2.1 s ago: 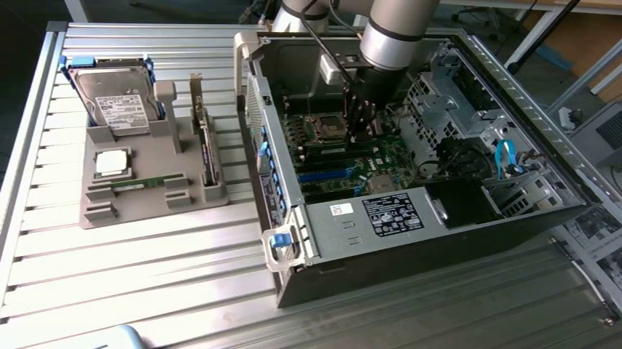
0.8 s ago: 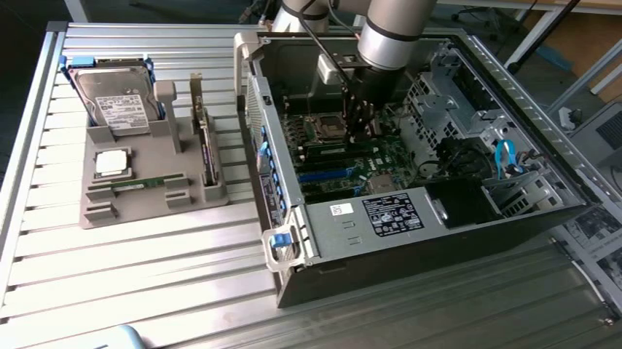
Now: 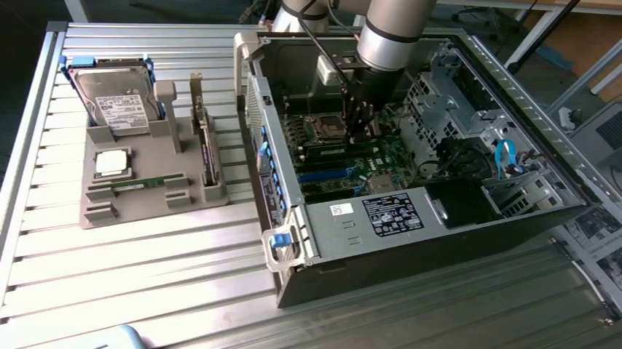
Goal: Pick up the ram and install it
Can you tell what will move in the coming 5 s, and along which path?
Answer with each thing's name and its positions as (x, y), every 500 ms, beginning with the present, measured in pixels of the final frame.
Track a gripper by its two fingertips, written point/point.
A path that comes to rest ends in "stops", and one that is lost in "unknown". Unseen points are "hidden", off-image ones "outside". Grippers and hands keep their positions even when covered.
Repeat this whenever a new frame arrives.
gripper: (347, 148)/(348, 150) (347, 147)/(348, 151) (347, 146)/(349, 151) (347, 145)/(349, 149) (348, 143)/(350, 148) (349, 144)/(349, 144) (352, 144)/(352, 144) (355, 143)/(355, 143) (363, 142)/(363, 142) (372, 141)/(372, 142) (379, 141)/(379, 141)

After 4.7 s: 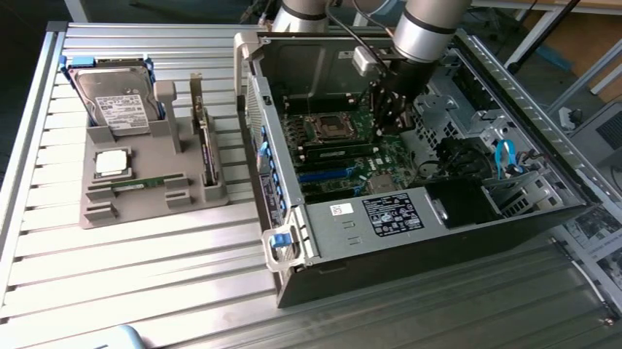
gripper: (375, 141)/(375, 141) (382, 140)/(382, 140) (384, 140)/(384, 140) (384, 140)/(384, 140) (380, 141)/(380, 141) (376, 143)/(376, 143) (375, 145)/(375, 146) (375, 145)/(375, 145) (376, 141)/(376, 142) (367, 142)/(367, 142) (357, 143)/(357, 143)

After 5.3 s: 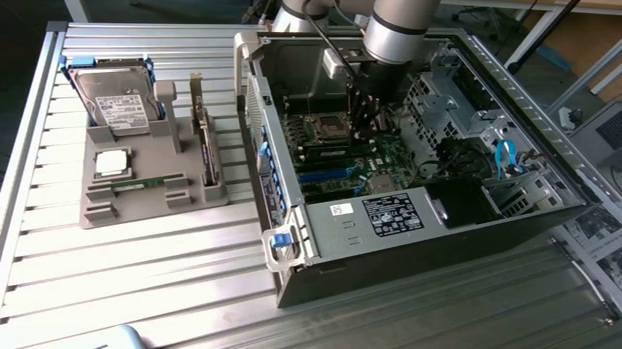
gripper: (352, 143)/(352, 144) (343, 144)/(344, 145) (333, 145)/(333, 146) (325, 146)/(325, 147) (315, 148)/(315, 148) (313, 151)/(313, 151) (313, 151)/(313, 152) (315, 144)/(315, 145) (319, 141)/(319, 142) (327, 140)/(327, 140) (340, 139)/(340, 139)

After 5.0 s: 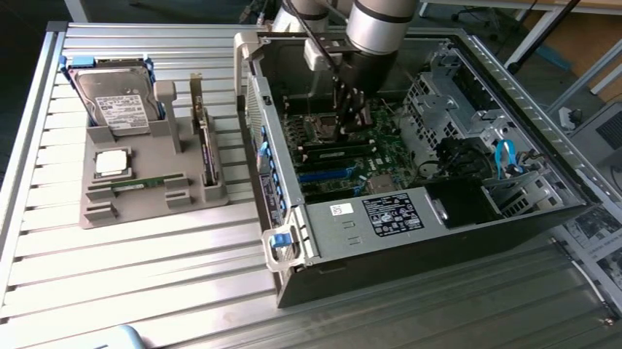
gripper: (340, 139)/(340, 139) (352, 137)/(352, 138) (360, 135)/(360, 135) (367, 131)/(367, 131) (373, 124)/(373, 124) (380, 113)/(380, 113) (383, 105)/(383, 106) stops

